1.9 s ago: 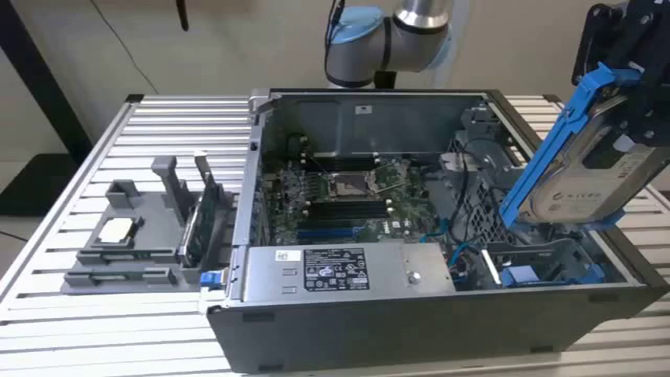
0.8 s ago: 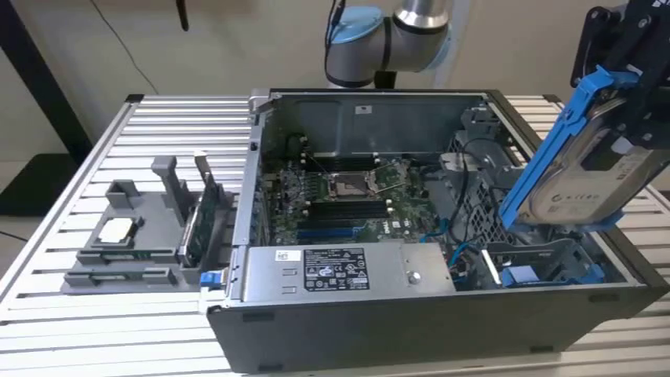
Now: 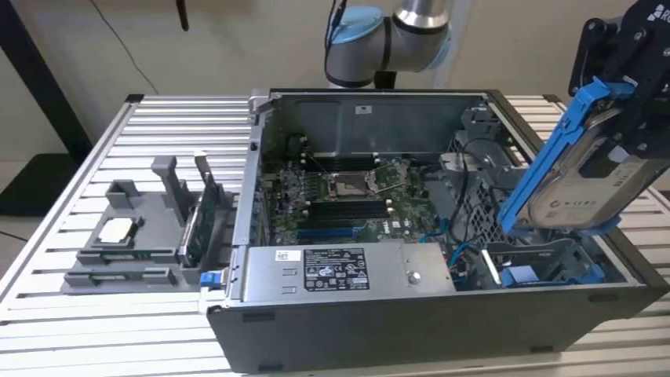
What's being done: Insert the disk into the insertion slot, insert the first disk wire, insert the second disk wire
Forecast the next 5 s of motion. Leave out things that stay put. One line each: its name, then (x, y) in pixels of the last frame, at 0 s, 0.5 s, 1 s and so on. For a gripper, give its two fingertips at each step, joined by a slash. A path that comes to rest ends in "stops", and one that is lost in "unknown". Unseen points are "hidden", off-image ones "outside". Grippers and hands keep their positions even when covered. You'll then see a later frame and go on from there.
hard disk in blue caddy: (594, 163) (593, 165) (593, 166) (592, 167) (590, 169) (590, 170) (590, 171) (589, 172) (588, 174) (586, 178) (582, 183)
gripper: (574, 155)/(590, 173) (574, 158)/(590, 176) (573, 159)/(589, 176) (573, 160)/(589, 177) (572, 162)/(588, 179) (571, 164)/(587, 181) (571, 164)/(587, 182) (571, 165)/(586, 182) (570, 166)/(586, 183) (568, 171)/(583, 188) (565, 175)/(579, 193)

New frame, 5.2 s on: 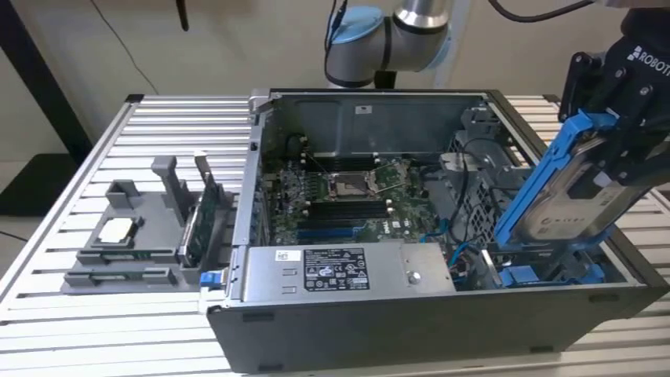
hard disk in blue caddy: (581, 185) (578, 189) (576, 191) (575, 192) (574, 194) (573, 196) (572, 197) (570, 199) (569, 200) stops
gripper: (564, 177)/(578, 194) (561, 180)/(575, 198) (559, 183)/(573, 200) (558, 183)/(573, 201) (557, 185)/(571, 202) (556, 187)/(570, 204) (554, 189)/(568, 206) (553, 190)/(567, 207) (552, 192)/(566, 209) stops

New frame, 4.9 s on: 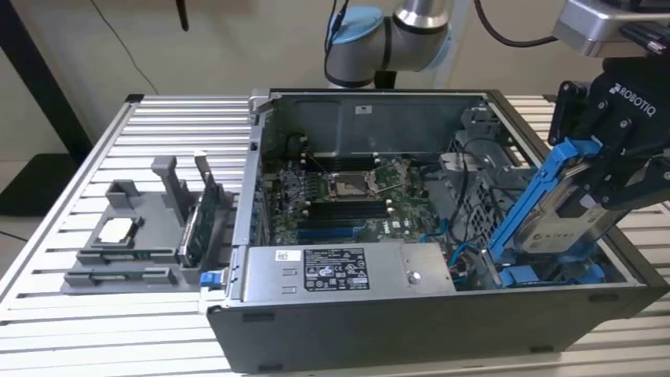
hard disk in blue caddy: (569, 204) (569, 207) (567, 210) (564, 215) (561, 218) (558, 220) (556, 223) (554, 225) (554, 225) (528, 267) (518, 284)
gripper: (554, 196)/(567, 213) (554, 199)/(567, 217) (552, 203)/(565, 221) (548, 209)/(560, 226) (544, 213)/(556, 230) (540, 215)/(552, 232) (538, 216)/(549, 234) (538, 217)/(549, 234) (538, 217)/(549, 234) (535, 212)/(553, 238) (535, 211)/(553, 239)

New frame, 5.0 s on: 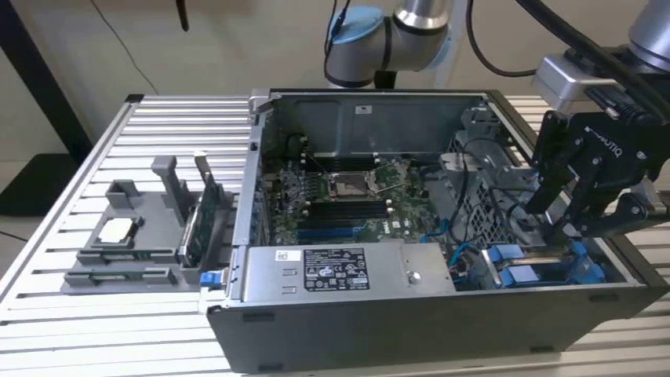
gripper: (535, 211)/(553, 239) (536, 210)/(554, 238) (537, 208)/(556, 236) (539, 205)/(558, 233) (540, 203)/(560, 231) (541, 203)/(560, 231) (539, 201)/(559, 229) (539, 198)/(558, 226) (537, 195)/(556, 221) (537, 191)/(555, 218) (538, 188)/(557, 214)

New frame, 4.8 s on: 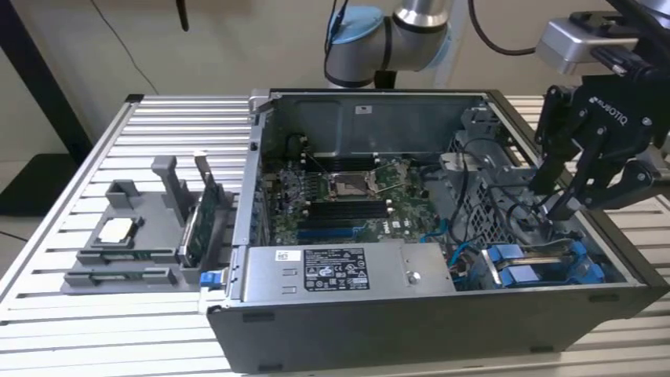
gripper: (538, 189)/(557, 215) (540, 186)/(559, 212) (542, 183)/(562, 210) (542, 182)/(561, 208) (541, 180)/(560, 206) (542, 178)/(561, 203) (547, 169)/(567, 195) (549, 171)/(569, 197) (547, 176)/(567, 202) (542, 179)/(562, 204) (539, 180)/(559, 205)

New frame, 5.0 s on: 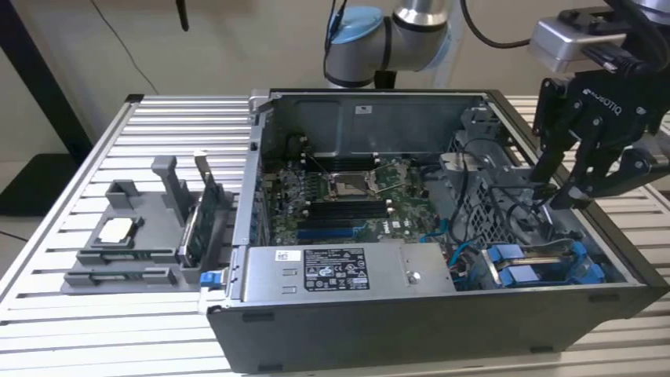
gripper: (539, 180)/(559, 205) (539, 185)/(552, 200) (539, 186)/(552, 200) (541, 188)/(550, 198) (542, 190)/(549, 196) (543, 190)/(548, 196) (543, 192)/(549, 198) (545, 195)/(550, 202) (546, 199)/(552, 206) (547, 203)/(552, 209) (547, 206)/(552, 212)

